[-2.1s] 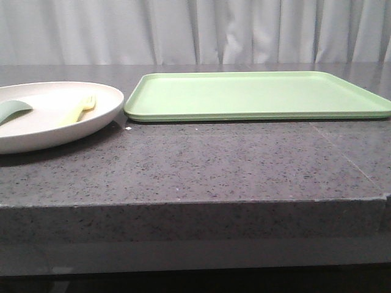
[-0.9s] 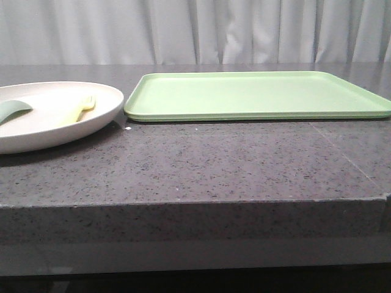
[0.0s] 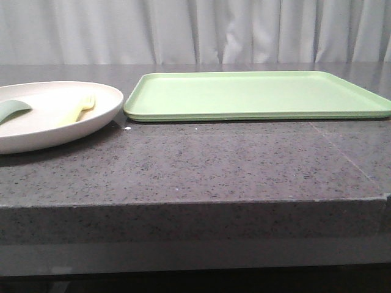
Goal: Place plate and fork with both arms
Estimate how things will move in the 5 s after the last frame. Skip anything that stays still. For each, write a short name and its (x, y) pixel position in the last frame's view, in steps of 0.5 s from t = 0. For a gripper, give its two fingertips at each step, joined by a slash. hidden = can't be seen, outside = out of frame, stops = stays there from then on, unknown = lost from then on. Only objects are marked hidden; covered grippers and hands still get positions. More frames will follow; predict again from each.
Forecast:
pale pink plate: (44, 117) (44, 117) (44, 117) (44, 117) (43, 117) (41, 117) (39, 117) (34, 111) (30, 101) (82, 47) (194, 44)
yellow fork: (78, 112) (78, 112) (78, 112) (78, 112) (77, 112) (74, 112) (71, 112) (66, 110) (62, 105) (121, 50) (231, 44)
grey-green spoon: (7, 112) (7, 112) (7, 112) (7, 112) (7, 112) (6, 111) (6, 110) (3, 102) (2, 90) (50, 43) (165, 43)
robot's left gripper: outside outside outside outside outside outside outside outside outside outside (138, 50)/(140, 49)

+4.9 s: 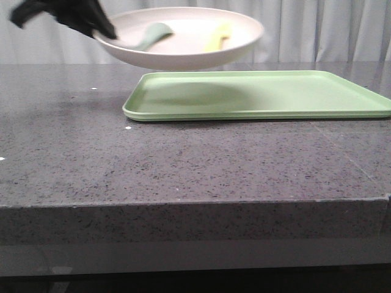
pale pink plate: (179, 38) (246, 63) (243, 80) (243, 87) stops
yellow fork: (218, 38) (277, 63) (272, 80) (270, 87) stops
grey-green spoon: (151, 37) (215, 64) (214, 80) (214, 85) stops
robot's left gripper: (111, 42)/(113, 42) (180, 73)/(182, 72) (179, 85)/(185, 81) (166, 77)/(183, 68) (137, 13)/(138, 13) outside outside outside stops
robot's right gripper: outside outside outside outside outside outside outside outside (281, 67)/(316, 70) (266, 101)/(299, 103) (275, 102)/(292, 104)

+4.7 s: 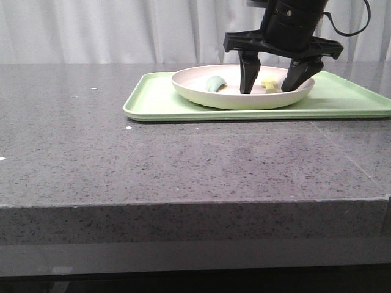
yellow fork: (270, 87) (267, 86) (265, 86) (313, 58) (335, 65) (337, 92) stops
robot's right gripper: (266, 101)/(299, 103) (277, 102)/(290, 103) (277, 96)/(290, 97) (317, 56)/(331, 57) (354, 84)/(368, 85) (353, 103)/(367, 104) (355, 86)/(375, 87) outside outside outside outside

